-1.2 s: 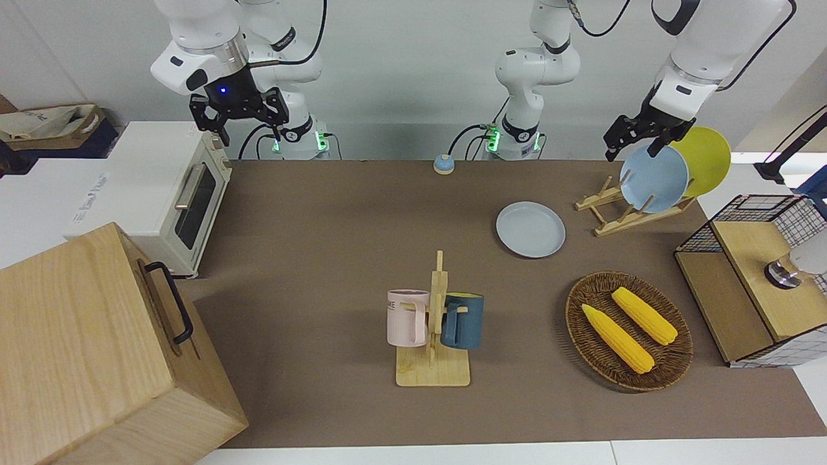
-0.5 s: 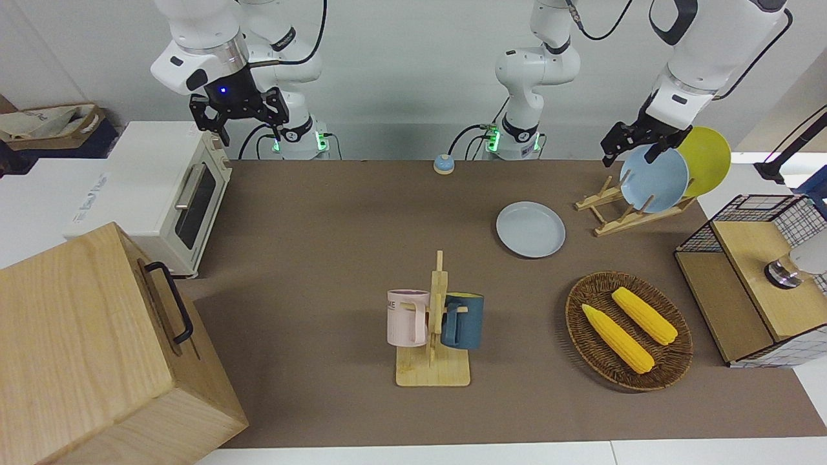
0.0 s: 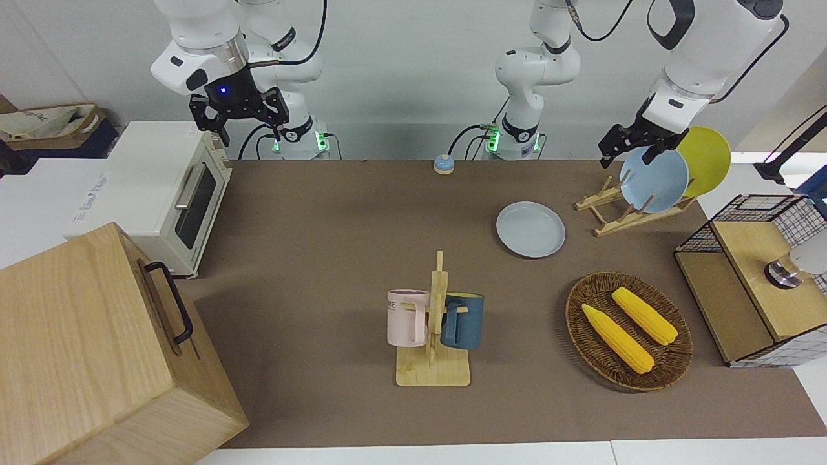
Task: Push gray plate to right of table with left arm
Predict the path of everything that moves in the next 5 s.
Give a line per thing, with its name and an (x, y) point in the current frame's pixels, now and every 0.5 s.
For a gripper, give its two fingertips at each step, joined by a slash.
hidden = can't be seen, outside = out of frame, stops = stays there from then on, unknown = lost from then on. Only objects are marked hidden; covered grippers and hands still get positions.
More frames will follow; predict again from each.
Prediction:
gray plate: (530, 229) (530, 229) (530, 229) (530, 229) (530, 229) (531, 229) (532, 229) (532, 229) (523, 231) (494, 235) (462, 240)
right gripper: (603, 167)/(645, 163) (590, 179)/(628, 175) (576, 196)/(610, 193) (564, 208)/(596, 204) (552, 218)/(583, 214) (553, 222)/(575, 219) (556, 224)/(569, 223) (558, 226)/(562, 226) (548, 228)/(552, 228) (518, 229)/(522, 229) (487, 232)/(491, 232)

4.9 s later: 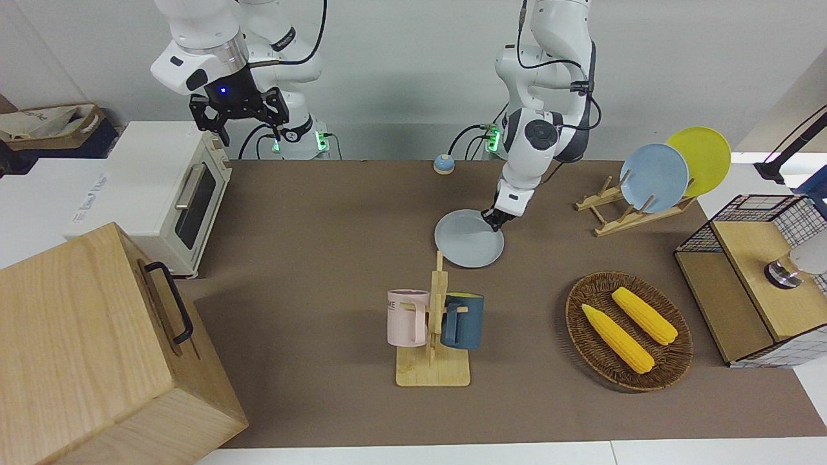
gray plate: (469, 239) (436, 243) (399, 248) (390, 248) stops
right gripper: (494, 231)/(498, 231) (461, 234)/(465, 234) (424, 236)/(428, 236) (410, 238)/(417, 237) (403, 240)/(430, 229) (426, 218)/(458, 205) (463, 196)/(499, 184) (521, 173)/(560, 165) (580, 149)/(621, 146) (600, 145)/(641, 141) (611, 153)/(652, 146)

